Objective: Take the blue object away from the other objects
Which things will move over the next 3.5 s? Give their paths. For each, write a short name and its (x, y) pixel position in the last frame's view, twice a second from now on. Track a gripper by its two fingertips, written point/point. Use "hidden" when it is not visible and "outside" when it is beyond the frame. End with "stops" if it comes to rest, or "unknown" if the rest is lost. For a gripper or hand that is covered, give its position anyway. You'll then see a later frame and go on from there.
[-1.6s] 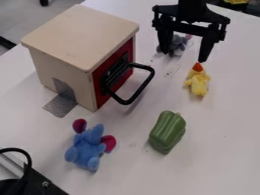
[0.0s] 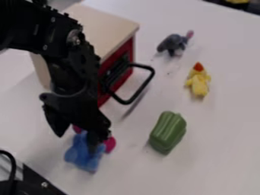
blue plush mouse: (89, 146) (90, 147) (93, 148) (105, 136) (152, 79) (203, 62) (227, 70) (246, 76)
black robot gripper: (59, 137)/(92, 153) (71, 145)/(104, 159) (81, 151)/(108, 163) (99, 139)/(116, 147) (145, 81)/(163, 87) (194, 65)/(212, 70) (214, 69)/(239, 77) (230, 73)/(258, 83)

